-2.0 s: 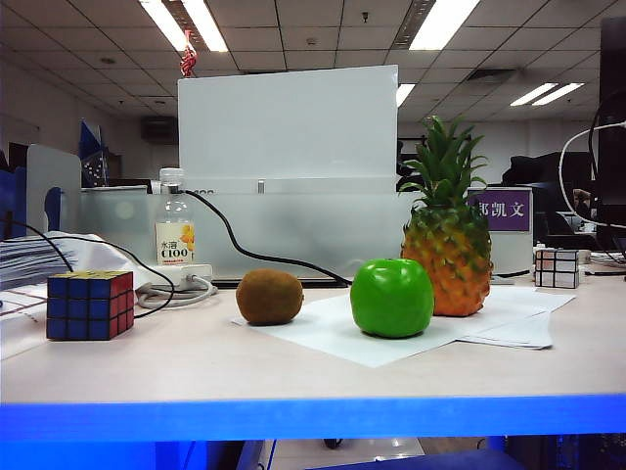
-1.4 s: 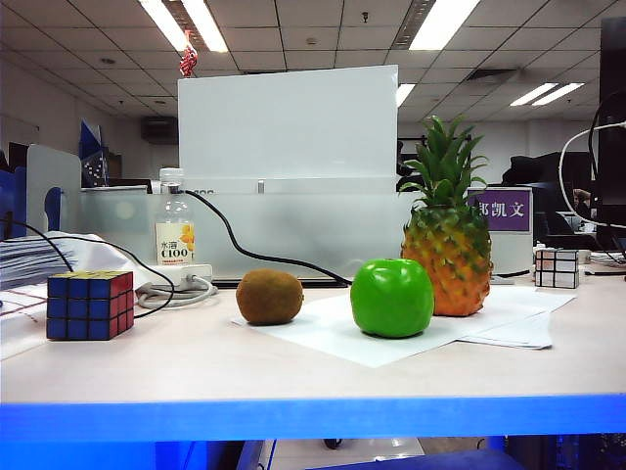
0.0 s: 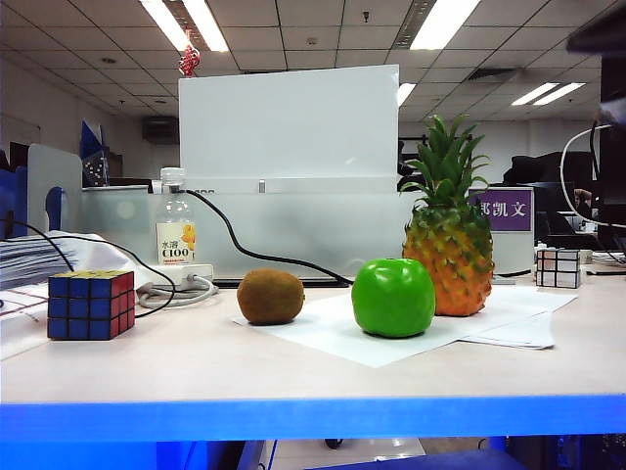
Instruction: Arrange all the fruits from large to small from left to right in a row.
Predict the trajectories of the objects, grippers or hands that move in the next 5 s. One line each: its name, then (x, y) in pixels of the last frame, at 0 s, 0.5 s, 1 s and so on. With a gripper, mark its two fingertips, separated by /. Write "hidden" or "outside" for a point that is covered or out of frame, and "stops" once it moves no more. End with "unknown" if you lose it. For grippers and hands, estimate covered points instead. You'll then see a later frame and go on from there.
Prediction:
pineapple: (447, 227) (447, 227) (447, 227) (448, 226) (444, 226) (443, 226) (435, 225) (416, 216) (332, 169) (278, 176) (251, 229)
robot's right gripper: (583, 41)/(610, 106) (550, 108)/outside (426, 155)/(498, 154) (439, 176)/(507, 169) (416, 172)/(480, 172) (398, 160)/(458, 162) (424, 160)/(431, 160) (402, 140)/(409, 141) (371, 70)/(377, 73) (237, 59)/(245, 63) (205, 127)/(214, 128)

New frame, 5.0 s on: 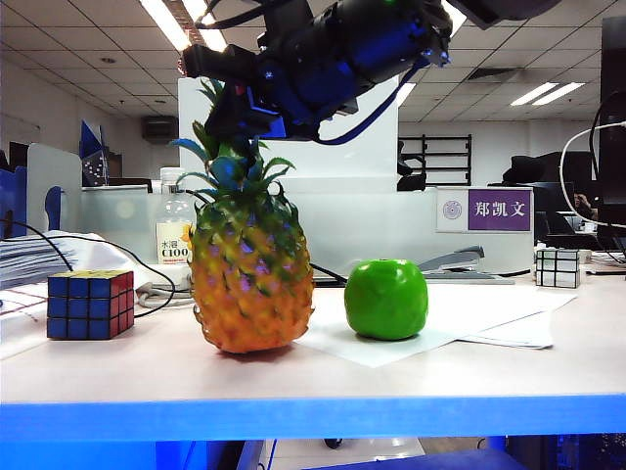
green apple: (385, 300) (385, 300) (385, 300) (385, 300) (385, 300) (385, 300) (385, 300) (385, 299) (395, 299) (404, 288) (403, 272)
robot's right gripper: (205, 128)/(214, 130) (196, 123)/(221, 127) (180, 95)/(230, 106) (280, 1)/(328, 5) (349, 84)/(421, 74) (357, 221)/(429, 204) (346, 267)/(418, 252) (343, 299)/(415, 282) (364, 297)/(422, 284) (386, 243)/(447, 233) (360, 265)/(424, 257)

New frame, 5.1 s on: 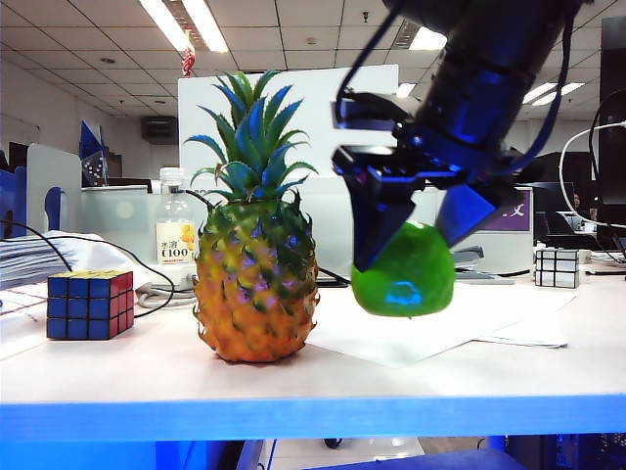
green apple: (403, 269) (415, 305) (394, 299) (392, 304) (389, 306) (387, 310) (388, 315) stops
robot's right gripper: (361, 266)/(424, 257) (373, 302)/(437, 291) (354, 294)/(418, 284) (355, 302)/(418, 291) (349, 300)/(413, 291) (338, 297)/(418, 288) (326, 244)/(404, 242) (355, 84)/(421, 86) (331, 140)/(387, 142) (300, 180)/(354, 188) (276, 209)/(330, 233)

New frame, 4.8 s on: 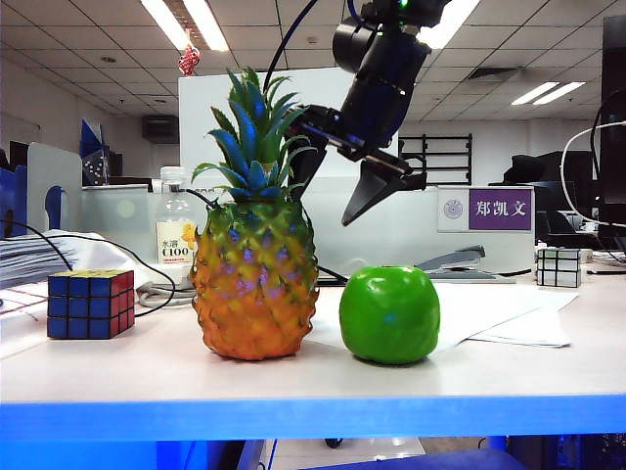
pineapple: (254, 231) (252, 231) (242, 230) (247, 230) stops
brown kiwi: hidden hidden hidden hidden (290, 297) (295, 297) (302, 297) (304, 294) (320, 210) (408, 95) hidden
white paper sheets: (421, 319) (421, 319) (421, 319) (423, 319) (427, 319) (431, 319) stops
robot's right gripper: (288, 206)/(342, 222) (254, 228)/(310, 257) (243, 257)/(300, 281) (250, 275)/(291, 290) (262, 274)/(276, 278) (250, 277)/(306, 292) (266, 288)/(324, 298) (280, 287)/(310, 292) (300, 208)/(328, 210) (393, 94)/(421, 96) outside

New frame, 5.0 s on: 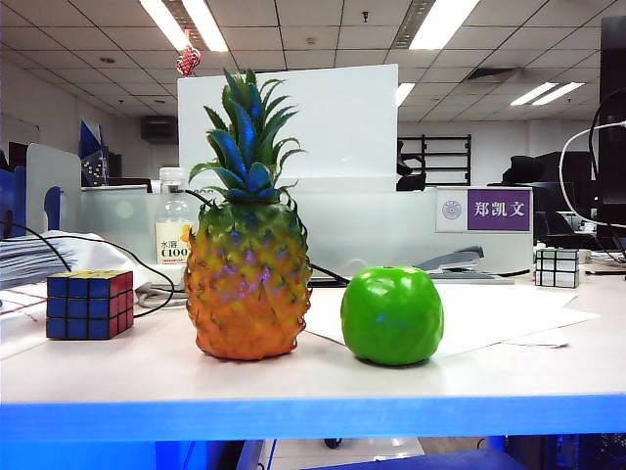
brown kiwi: hidden hidden hidden (495, 214) (521, 261) (536, 288) (555, 305) (552, 316) (542, 321) (527, 319) (542, 320)
robot's right gripper: outside outside outside (485, 152)/(522, 159) (491, 243)/(529, 243) (512, 277)/(553, 277) (538, 295)/(582, 293) (523, 302)/(566, 304) (515, 306)/(558, 309) (501, 308)/(542, 312) (485, 294)/(563, 300)

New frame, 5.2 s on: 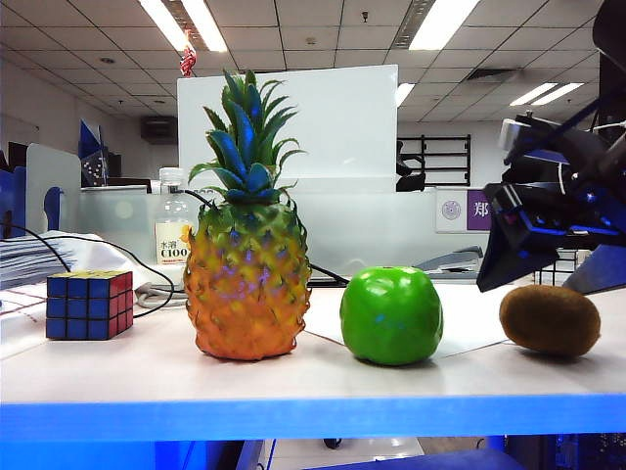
robot's right gripper: (482, 285)/(563, 293) (482, 199)/(561, 210) outside outside outside outside outside stops

